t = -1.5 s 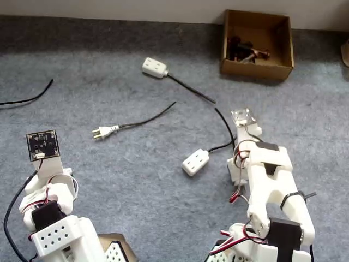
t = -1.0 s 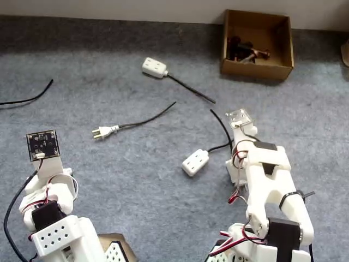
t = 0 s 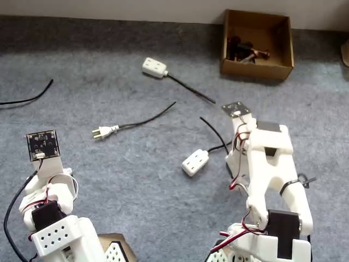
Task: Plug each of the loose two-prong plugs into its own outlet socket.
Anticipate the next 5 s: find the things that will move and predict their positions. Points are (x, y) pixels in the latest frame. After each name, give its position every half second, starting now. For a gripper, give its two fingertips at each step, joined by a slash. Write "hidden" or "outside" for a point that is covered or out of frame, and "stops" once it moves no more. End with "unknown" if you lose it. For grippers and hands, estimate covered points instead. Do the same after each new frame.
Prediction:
white two-prong plug with black cord: (231, 163) (222, 150) (214, 137) (211, 132) (214, 137) (213, 141) (203, 136) (192, 130) (182, 121) (166, 122) (158, 120)
left gripper: (56, 176)/(59, 175) (58, 175)/(61, 175) (59, 174)/(62, 174) (61, 174)/(64, 174) (79, 166)/(82, 167) (93, 153)/(96, 154) (111, 145)/(114, 146) (129, 137)/(132, 138) (141, 133)/(144, 135) (140, 132)/(143, 133) (144, 133)/(147, 134)
right gripper: (228, 162)/(234, 160) (219, 148)/(225, 146) (211, 134)/(217, 132) (207, 128)/(213, 126) (210, 133)/(216, 131) (209, 136)/(216, 134) (199, 130)/(205, 128) (188, 124)/(194, 122) (177, 114)/(184, 112) (160, 115)/(167, 113) (154, 112)/(161, 109)

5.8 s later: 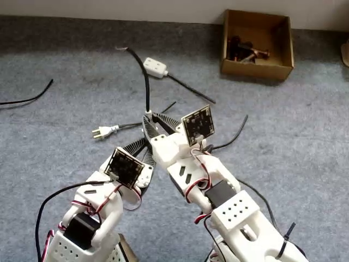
white two-prong plug with black cord: (150, 123) (145, 124) (146, 122) (147, 121) (147, 122) (148, 123) (147, 123) (145, 122) (144, 122) (143, 123) (142, 125)
left gripper: (148, 136)/(151, 139) (146, 136)/(149, 139) (143, 133)/(147, 135) (140, 128)/(144, 130) (143, 130)/(146, 132) (147, 133)/(151, 135) (146, 133)/(150, 135) (141, 129)/(145, 131) (137, 126)/(141, 128) (134, 123)/(137, 124) (130, 120)/(133, 121)
right gripper: (145, 116)/(152, 114) (141, 116)/(148, 114) (143, 114)/(151, 111) (146, 114)/(153, 111) (146, 115)/(153, 112) (145, 116)/(152, 114) (145, 116)/(152, 114) (145, 116)/(152, 114) (144, 118)/(152, 115) (143, 121)/(150, 118) (143, 125)/(149, 121)

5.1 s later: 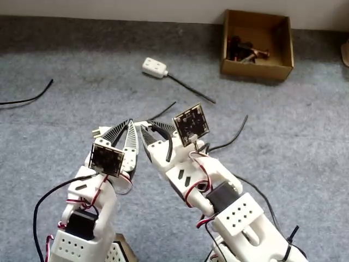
white two-prong plug with black cord: (142, 126) (181, 129) (205, 129) (211, 130) (215, 137) (213, 134) (207, 141) (207, 143) (207, 145) stops
left gripper: (129, 119)/(132, 120) (106, 115)/(109, 115) (106, 115)/(109, 115) (106, 115)/(109, 115) (102, 114)/(105, 115) (102, 114)/(105, 115) (102, 114)/(105, 115) (102, 114)/(105, 115) (101, 114)/(104, 115) (99, 114)/(101, 114) (96, 114)/(99, 114)
right gripper: (142, 126)/(148, 122) (180, 127)/(186, 124) (203, 128)/(209, 126) (211, 126)/(217, 127) (214, 131)/(220, 134) (213, 128)/(219, 132) (207, 135)/(213, 138) (207, 137)/(212, 140) (207, 139)/(212, 142) stops

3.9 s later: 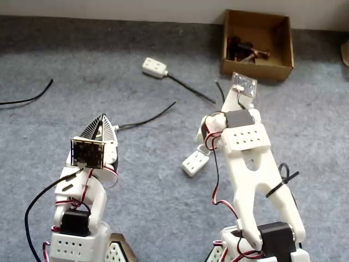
left gripper: (102, 114)/(105, 115) (99, 114)/(102, 114) (97, 114)/(99, 114) stops

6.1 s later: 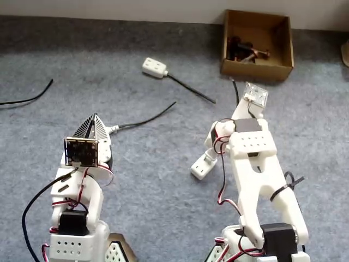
white two-prong plug with black cord: (214, 150) (214, 152) (214, 153) (213, 150) (212, 145) (212, 141) (213, 147) (213, 145) (213, 144) (213, 146) (214, 147)
white outlet socket with black cord: (204, 165) (205, 168) (206, 169) (207, 165) (207, 159) (206, 154) (206, 157) stops
right gripper: (215, 144)/(220, 147) (215, 146)/(220, 149) (214, 147)/(220, 149) (212, 144)/(218, 146) (210, 139)/(216, 140) (211, 136)/(217, 137) (212, 141)/(218, 142) (212, 139)/(218, 140) (212, 138)/(218, 138) (212, 140)/(218, 141) (212, 141)/(218, 142)

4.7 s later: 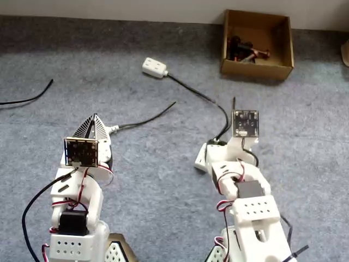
white two-prong plug with black cord: (213, 147) (214, 147) (214, 148) (214, 150) (212, 152) (209, 152) (208, 150) (208, 150) (207, 151) stops
right gripper: (212, 141)/(218, 142) (212, 141)/(219, 142) (212, 143)/(219, 143) (212, 145)/(218, 147) (210, 148)/(216, 149) (207, 148)/(213, 148) (206, 145)/(212, 144) (206, 145)/(212, 145) (206, 146)/(212, 146) (207, 148)/(213, 148) (206, 150)/(213, 148)

